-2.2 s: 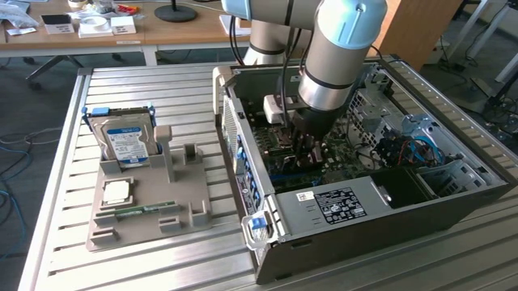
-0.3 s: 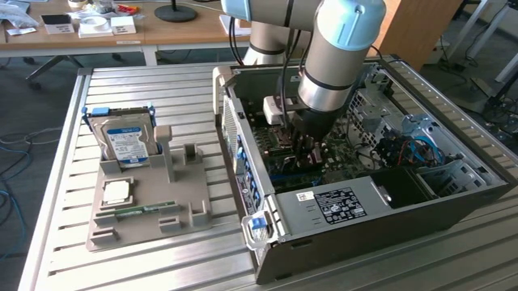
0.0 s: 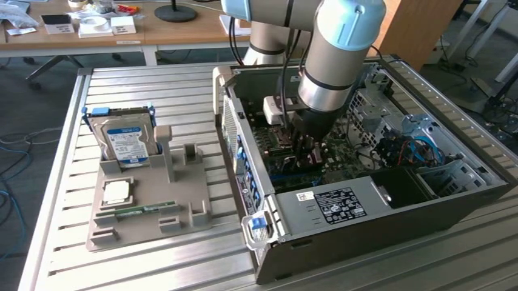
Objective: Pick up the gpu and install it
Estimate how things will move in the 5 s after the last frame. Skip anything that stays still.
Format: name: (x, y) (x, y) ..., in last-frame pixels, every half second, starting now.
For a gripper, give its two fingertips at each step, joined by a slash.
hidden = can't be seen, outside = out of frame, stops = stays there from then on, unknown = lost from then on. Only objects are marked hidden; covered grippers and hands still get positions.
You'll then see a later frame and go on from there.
gripper: (294, 161)/(296, 167) (293, 161)/(295, 167) (292, 161)/(295, 167) (292, 161)/(294, 167) (292, 161)/(294, 168) (291, 157)/(296, 171) (291, 156)/(297, 170) (292, 151)/(298, 166) (294, 146)/(299, 160) (295, 140)/(301, 154) (296, 135)/(302, 150)

